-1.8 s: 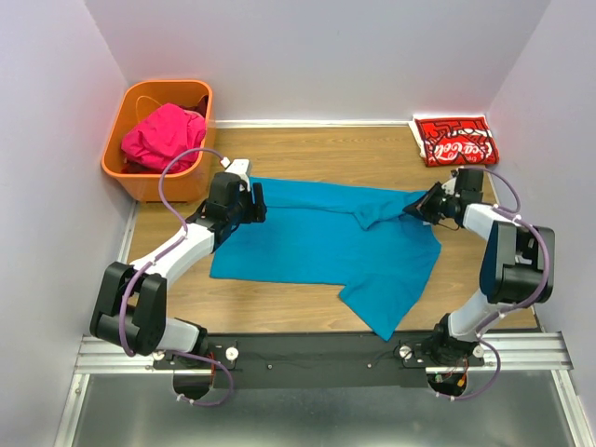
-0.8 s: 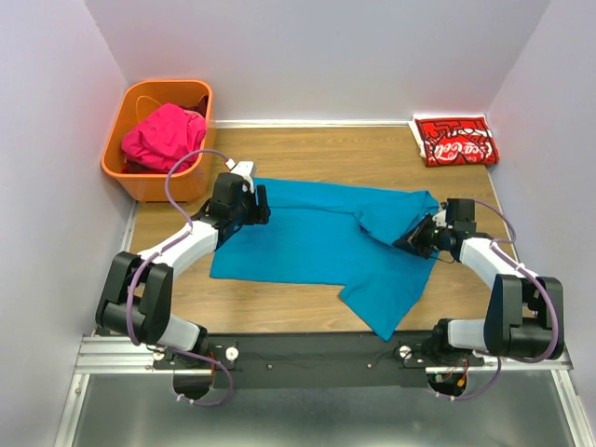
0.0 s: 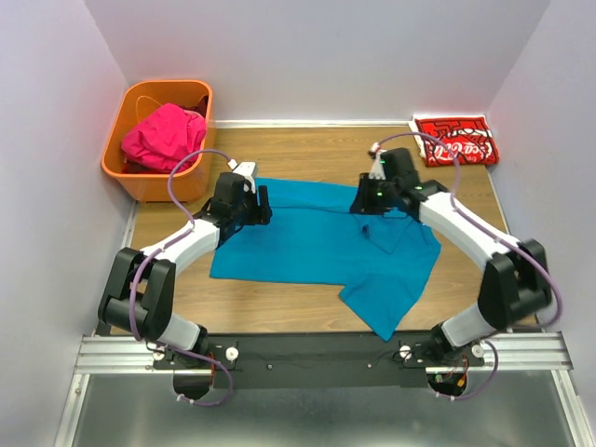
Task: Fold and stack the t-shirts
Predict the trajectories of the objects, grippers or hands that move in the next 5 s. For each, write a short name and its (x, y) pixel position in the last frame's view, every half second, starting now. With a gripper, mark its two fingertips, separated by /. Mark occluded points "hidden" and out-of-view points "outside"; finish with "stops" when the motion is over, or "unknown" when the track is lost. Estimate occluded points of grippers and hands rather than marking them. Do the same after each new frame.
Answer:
teal t-shirt: (337, 244) (337, 244) (337, 244) (335, 245) (333, 246) (332, 247) (332, 247) (332, 247) (335, 239) (339, 229) (344, 220)
robot's left gripper: (253, 211)/(271, 212) (253, 211)/(271, 212) (253, 211)/(271, 212) (253, 211)/(271, 212) (253, 212)/(271, 213) (252, 212)/(271, 213) (253, 212)/(271, 213) (253, 203)/(271, 204) (248, 196)/(266, 195) (249, 191)/(265, 189) (249, 180)/(265, 177)
robot's right gripper: (351, 210)/(357, 210) (353, 222)/(358, 221) (359, 224)/(365, 223) (361, 227)/(361, 227) (354, 224)/(355, 224) (354, 224)/(354, 224) (344, 222)/(344, 222) (349, 216)/(358, 217) (407, 207)/(412, 211) (419, 191)/(420, 192) (420, 175)/(424, 180)

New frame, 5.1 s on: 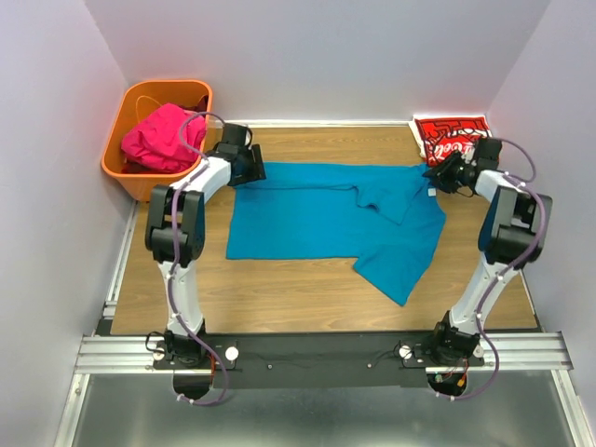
teal t-shirt: (345, 218) (345, 218) (345, 218) (345, 218) (345, 218) (345, 218) (346, 221) (345, 208) (346, 202) stops
robot's left gripper: (246, 181)/(263, 177) (225, 237)/(245, 234) (223, 254)/(239, 251) (233, 250)/(233, 250) (233, 251)/(233, 251) (233, 250)/(233, 250) (230, 244)/(230, 244) (226, 217)/(226, 217) (229, 199)/(229, 199) (231, 205)/(233, 204) (223, 198)/(243, 194)
robot's right gripper: (423, 175)/(429, 183) (404, 221)/(424, 231) (410, 230)/(432, 239) (419, 233)/(440, 243) (429, 247)/(441, 255) (427, 250)/(432, 253) (434, 254)/(434, 254) (436, 221)/(436, 221) (435, 205)/(435, 205) (430, 206)/(432, 208) (416, 211)/(429, 218)

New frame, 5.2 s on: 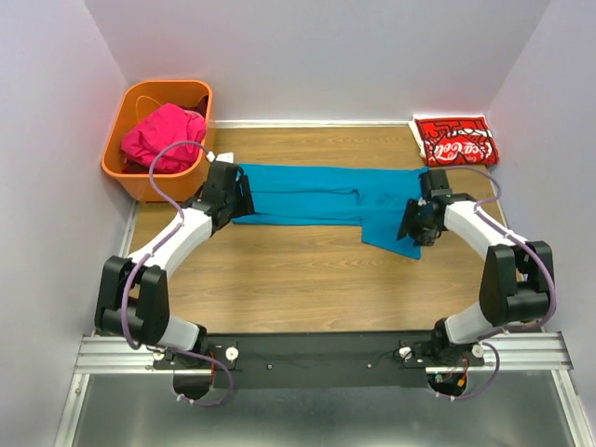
teal t-shirt: (346, 200) (346, 199) (342, 197) (338, 194) (341, 192) (342, 191) (342, 196) (340, 212) (339, 217) stops
robot's left gripper: (228, 208)/(249, 205) (226, 216)/(247, 214) (230, 210)/(250, 208) (225, 208)/(246, 206) (227, 213)/(246, 212) (257, 200)/(262, 200) (255, 214)/(258, 214) (238, 252)/(246, 251) (232, 223)/(250, 219) (229, 220)/(247, 218) (227, 217)/(245, 216)
robot's right gripper: (399, 238)/(413, 244) (397, 247)/(407, 249) (402, 223)/(402, 223) (399, 171)/(399, 171) (397, 168)/(407, 171) (441, 186)/(446, 192) (438, 213)/(439, 215) (445, 217)/(446, 219) (404, 189)/(409, 194) (378, 198)/(381, 204) (382, 199)/(385, 205)

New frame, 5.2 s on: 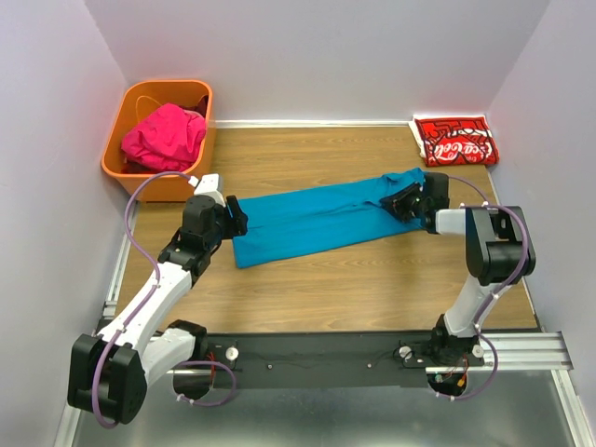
robot's left gripper: (227, 217)/(245, 216) (227, 217)/(245, 215) (228, 218)/(246, 216) (229, 220)/(247, 219) (241, 214)/(258, 213) (242, 215)/(259, 214) (243, 216)/(260, 215) (246, 218)/(263, 218) (247, 222)/(264, 222) stops
robot's right gripper: (380, 201)/(383, 206) (379, 197)/(379, 197) (379, 209)/(379, 209) (393, 193)/(396, 197) (402, 172)/(405, 176) (410, 175)/(418, 184) (406, 171)/(413, 176) (400, 177)/(405, 182) (405, 168)/(412, 173) (405, 168)/(411, 172) (399, 176)/(404, 180)

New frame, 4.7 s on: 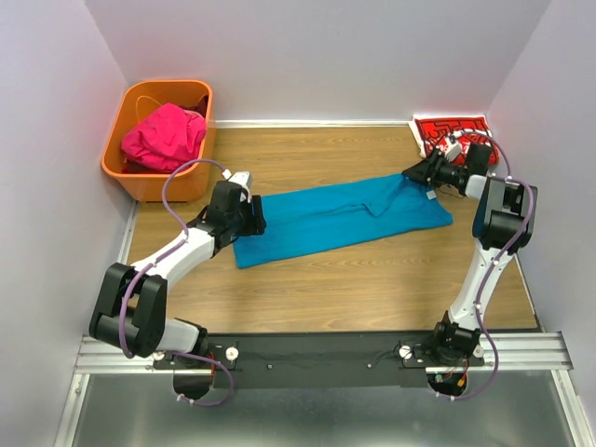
robot's left gripper: (248, 223)/(265, 223) (250, 224)/(267, 225) (249, 227)/(266, 227) (249, 227)/(266, 227) (250, 227)/(267, 227) (250, 227)/(267, 228) (251, 228)/(268, 228) (251, 228)/(268, 228) (252, 226)/(269, 226) (254, 222)/(271, 222) (267, 207)/(278, 208)
robot's right gripper: (402, 173)/(408, 178) (399, 176)/(403, 179) (399, 179)/(402, 183) (403, 181)/(407, 184) (403, 186)/(405, 189) (405, 181)/(407, 183) (404, 183)/(406, 185) (408, 166)/(412, 168) (376, 173)/(379, 177) (390, 166)/(394, 173) (401, 187)/(406, 193)

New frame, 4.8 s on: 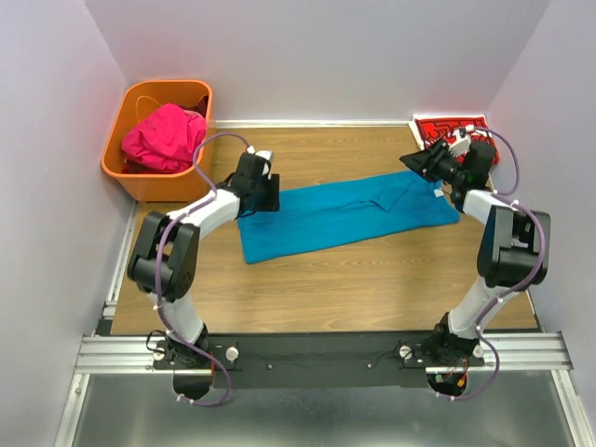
teal t-shirt: (346, 213) (330, 219) (320, 222) (329, 213) (331, 215) (333, 216) (335, 216) (336, 217) (336, 217) (335, 217) (333, 229)
robot's left gripper: (263, 204)/(279, 205) (265, 220)/(273, 221) (271, 269)/(279, 269) (304, 273)/(314, 273) (301, 248)/(315, 249) (273, 271)/(287, 272) (274, 274)/(288, 276) (277, 287)/(291, 289) (279, 287)/(293, 289) (280, 288)/(288, 290) (286, 294)/(286, 294)
robot's right gripper: (401, 159)/(406, 164) (388, 206)/(393, 213) (351, 167)/(356, 173) (351, 155)/(359, 163) (347, 193)/(359, 197) (338, 289)/(346, 291) (355, 294)/(362, 296) (361, 295)/(372, 299) (360, 301)/(363, 301) (359, 303)/(359, 303) (358, 306)/(358, 306)

